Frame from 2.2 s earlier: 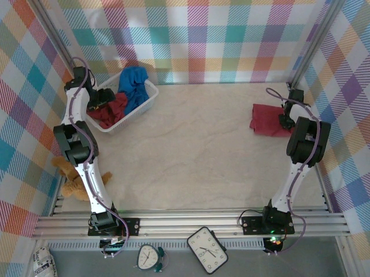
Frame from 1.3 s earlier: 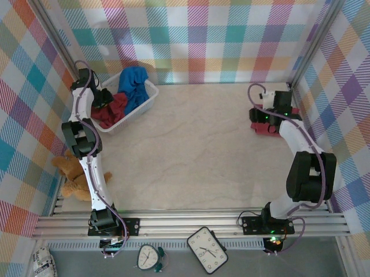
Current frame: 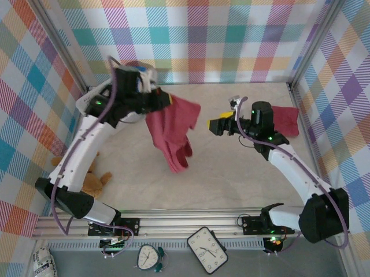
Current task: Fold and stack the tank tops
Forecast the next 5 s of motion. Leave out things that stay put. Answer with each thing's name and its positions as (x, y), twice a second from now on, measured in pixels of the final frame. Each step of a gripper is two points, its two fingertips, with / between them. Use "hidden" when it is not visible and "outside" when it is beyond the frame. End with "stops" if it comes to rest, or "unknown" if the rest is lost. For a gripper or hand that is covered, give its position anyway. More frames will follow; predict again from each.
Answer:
red tank top: (172, 126) (180, 139) (187, 152) (188, 152) (183, 151) (177, 149) (179, 148) (187, 149) (194, 149) stops
robot's left gripper: (171, 100)/(171, 100) (199, 132)/(205, 131) (175, 142)/(187, 141) (172, 179)/(183, 176) (180, 182)/(181, 181) (157, 158)/(157, 158) (107, 110)/(107, 110) (158, 118)/(159, 118) (172, 113)/(181, 113) (168, 151)/(178, 150) (179, 168)/(186, 166)
robot's right gripper: (208, 122)/(219, 116) (211, 152)/(220, 149) (198, 161)/(206, 158) (186, 164)/(194, 159) (191, 160)/(193, 159) (204, 144)/(204, 143) (207, 125)/(208, 125) (221, 139)/(221, 138) (235, 143)/(235, 143) stops

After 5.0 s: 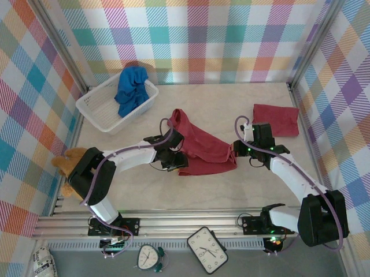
red tank top: (195, 148) (195, 148) (194, 147) (186, 128) (185, 114) (191, 110) (190, 104) (195, 105) (199, 113) (195, 143) (193, 148)
robot's left gripper: (179, 168)/(186, 166) (176, 173)/(182, 172) (177, 172)/(177, 172) (153, 115)/(154, 115) (115, 88)/(115, 88) (110, 77)/(110, 77) (123, 55)/(123, 55) (138, 46)/(138, 46) (148, 129)/(148, 129) (145, 167)/(145, 167) (135, 174)/(142, 173)
robot's right gripper: (234, 146)/(235, 145) (235, 146)/(235, 146) (233, 144)/(233, 144) (241, 104)/(242, 104) (259, 78)/(260, 78) (261, 77)/(262, 77) (243, 57)/(244, 57) (252, 43)/(252, 43) (243, 126)/(243, 126) (229, 176)/(230, 176) (226, 184)/(232, 188)

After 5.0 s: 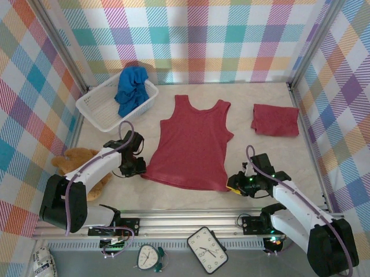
red tank top: (193, 148) (193, 148) (191, 147) (194, 153) (196, 158) (198, 160) (197, 163) (196, 167) stops
robot's left gripper: (136, 173)/(142, 172) (153, 170)/(162, 168) (152, 173)/(160, 172) (150, 161)/(159, 160) (158, 144)/(167, 145) (156, 144)/(165, 146) (151, 151)/(160, 152) (149, 147)/(158, 148) (144, 138)/(152, 142) (141, 138)/(148, 142) (141, 139)/(146, 141)
robot's right gripper: (227, 185)/(231, 188) (221, 146)/(230, 150) (210, 139)/(219, 142) (215, 152)/(224, 157) (211, 171)/(220, 179) (218, 158)/(230, 168) (210, 161)/(222, 168) (211, 163)/(224, 169) (203, 129)/(213, 123) (199, 131)/(204, 124) (199, 132)/(203, 125)

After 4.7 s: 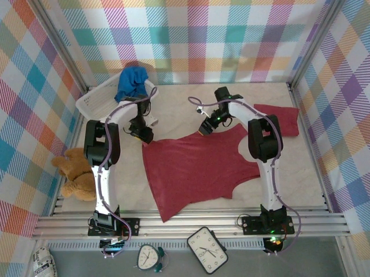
robot's left gripper: (141, 139)/(147, 143) (143, 140)/(146, 142) (145, 141)/(145, 141) (145, 135)/(145, 135) (147, 146)/(147, 146) (149, 156)/(149, 156) (146, 163)/(146, 163) (145, 163)/(145, 163) (143, 169)/(149, 172) (157, 154)/(166, 158) (156, 160)/(165, 164)
robot's right gripper: (199, 132)/(204, 125) (199, 130)/(202, 125) (201, 129)/(201, 128) (204, 122)/(204, 122) (206, 127)/(207, 126) (210, 139)/(211, 138) (213, 150)/(214, 148) (215, 156)/(216, 154) (215, 153)/(221, 147) (231, 128)/(241, 129) (237, 121)/(244, 122)

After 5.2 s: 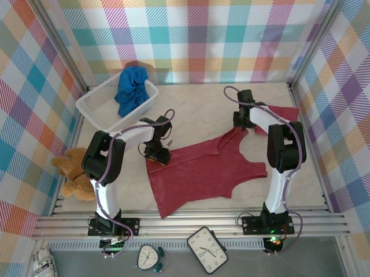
red tank top: (198, 172) (196, 172) (195, 172) (194, 172) (194, 172) (194, 171) (194, 166) (188, 154) stops
robot's left gripper: (154, 161)/(163, 164) (152, 161)/(161, 164) (150, 161)/(159, 164) (149, 162)/(158, 165) (149, 161)/(158, 164) (149, 160)/(158, 162) (147, 160)/(154, 161) (143, 141)/(151, 143) (145, 158)/(157, 159) (147, 196)/(158, 195) (154, 198)/(157, 198)
robot's right gripper: (238, 123)/(245, 124) (240, 125)/(240, 125) (246, 127)/(247, 127) (245, 134)/(247, 136) (245, 130)/(249, 134) (237, 129)/(237, 129) (236, 126)/(236, 127) (231, 115)/(235, 118) (218, 135)/(226, 131) (212, 184)/(214, 171) (215, 184)/(216, 174)

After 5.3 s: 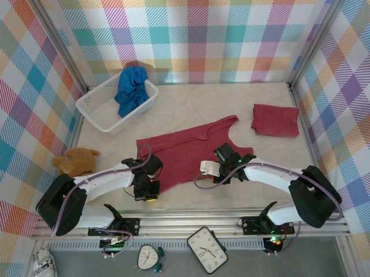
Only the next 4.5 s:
robot's left gripper: (154, 199)/(154, 199) (151, 196)/(151, 196) (147, 188)/(148, 188) (146, 176)/(146, 176) (144, 171)/(144, 171) (138, 173)/(145, 172) (144, 172)/(154, 171) (145, 180)/(152, 180) (134, 177)/(141, 176) (133, 176)/(141, 175)
robot's right gripper: (214, 179)/(215, 171) (213, 178)/(213, 172) (213, 177)/(213, 175) (210, 167)/(210, 165) (208, 161)/(208, 159) (207, 161)/(209, 155) (223, 162)/(226, 152) (242, 172)/(246, 161) (239, 182)/(241, 170) (239, 181)/(240, 175)

